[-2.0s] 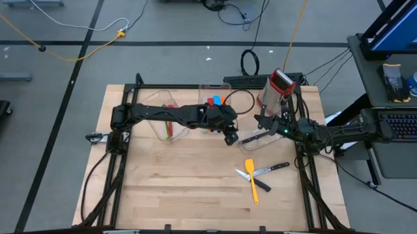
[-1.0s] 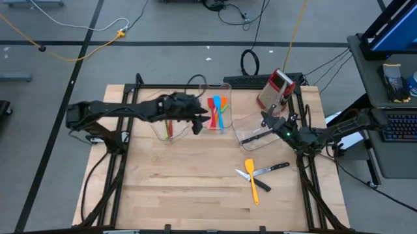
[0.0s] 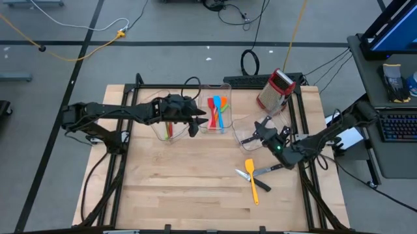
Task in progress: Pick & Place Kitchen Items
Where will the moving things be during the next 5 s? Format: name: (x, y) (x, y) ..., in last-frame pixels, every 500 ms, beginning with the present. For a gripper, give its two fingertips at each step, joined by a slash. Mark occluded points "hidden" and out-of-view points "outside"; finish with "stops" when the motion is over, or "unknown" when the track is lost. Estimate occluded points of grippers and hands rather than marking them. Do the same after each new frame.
slim black-handled knife: (268, 118) (264, 119) (253, 114) (257, 119) (260, 122) (259, 124) (259, 126) (257, 127) (253, 127) stops
robot's right gripper: (256, 122)/(256, 123) (252, 123)/(252, 124) (243, 121)/(243, 122) (250, 132)/(250, 133) (253, 138)/(254, 140) (256, 140)/(257, 141) (252, 139)/(253, 141) (249, 138)/(251, 141) (247, 138)/(249, 141) (250, 136)/(250, 136) (254, 142)/(254, 142)

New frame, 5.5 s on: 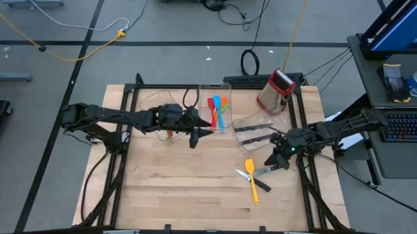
robot's right gripper: (265, 164)/(265, 164) (266, 164)/(266, 164) (261, 180)/(261, 176) (263, 188)/(266, 185) (258, 183)/(261, 180) (256, 181)/(259, 179) (250, 187)/(254, 185) (248, 187)/(252, 185) (250, 193)/(255, 191) (253, 192)/(258, 191) (249, 194)/(254, 193)

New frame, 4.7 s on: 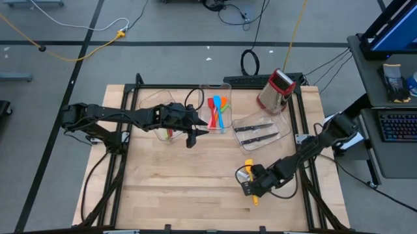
yellow spatula: (252, 180) (251, 181) (251, 181) (251, 181) (251, 180) (248, 179) (238, 179) (225, 177) (217, 167) (220, 138) (225, 108)
robot's left gripper: (208, 125)/(209, 132) (208, 125)/(209, 132) (208, 125)/(209, 132) (208, 125)/(209, 132) (208, 125)/(209, 132) (208, 125)/(209, 132) (208, 125)/(209, 132) (208, 126)/(209, 132) (206, 120)/(208, 126) (193, 113)/(194, 119) (181, 113)/(182, 119)
robot's right gripper: (251, 193)/(256, 192) (248, 194)/(254, 193) (248, 192)/(254, 192) (249, 189)/(253, 189) (251, 188)/(252, 188) (250, 186)/(250, 186) (241, 194)/(241, 194) (229, 193)/(229, 192) (220, 183)/(220, 183) (217, 154)/(217, 154) (222, 120)/(222, 120)

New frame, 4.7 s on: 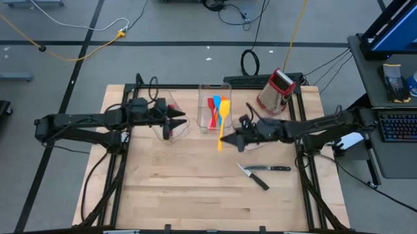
yellow spatula: (223, 123) (227, 98) (218, 94) (215, 100) (216, 103) (216, 106) (214, 107) (211, 113) stops
robot's left gripper: (186, 115)/(188, 121) (180, 113)/(182, 119) (178, 109)/(181, 115) stops
robot's right gripper: (221, 140)/(221, 139) (223, 112)/(223, 112) (218, 108)/(218, 107) (217, 110)/(217, 110) (217, 115)/(218, 115) (219, 118)/(219, 118) (217, 119)/(219, 119) (214, 118)/(217, 117) (207, 121)/(208, 120) (213, 132)/(213, 132) (240, 156)/(240, 155)

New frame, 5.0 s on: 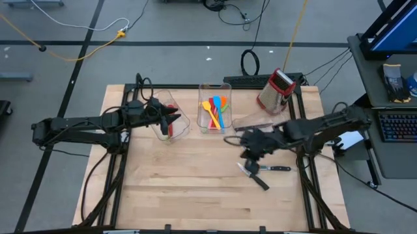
black-handled paring knife: (253, 177) (253, 177) (253, 177) (253, 177) (253, 177) (253, 177) (253, 177) (249, 177) (240, 174) (230, 172) (221, 163)
robot's left gripper: (179, 110)/(181, 115) (179, 110)/(181, 114) (179, 109)/(182, 113) (179, 109)/(182, 113) (179, 109)/(182, 113) (179, 109)/(182, 113) (179, 109)/(182, 113) (179, 109)/(182, 113) (179, 110)/(182, 113) (181, 116)/(183, 119) (182, 125)/(183, 130)
robot's right gripper: (240, 156)/(240, 155) (266, 164)/(266, 164) (266, 173)/(266, 173) (263, 186)/(266, 180) (262, 187)/(264, 181) (260, 189)/(263, 182) (262, 186)/(265, 181) (264, 185)/(265, 182) (255, 187)/(256, 184) (244, 186)/(245, 183) (226, 176)/(227, 173)

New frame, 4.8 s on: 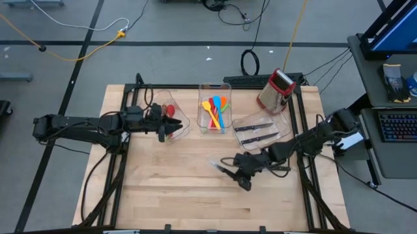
black-handled paring knife: (225, 171) (214, 152) (207, 137) (207, 135) (207, 133) (207, 133) (208, 131) (210, 122) (209, 120) stops
robot's left gripper: (182, 121)/(183, 125) (183, 128)/(183, 133) (191, 129)/(189, 135) (206, 136)/(203, 143) (219, 138)/(216, 147) (220, 139)/(219, 143) (220, 138)/(219, 140) (220, 127)/(219, 129) (217, 129)/(218, 131) (213, 126)/(213, 129) (214, 130)/(215, 133)
robot's right gripper: (235, 180)/(235, 177) (214, 167)/(214, 164) (209, 149)/(208, 147) (209, 149)/(208, 147) (209, 144)/(208, 142) (209, 145)/(208, 143) (210, 146)/(208, 142) (214, 157)/(211, 154) (213, 150)/(210, 146) (230, 133)/(229, 130) (251, 121)/(251, 119)

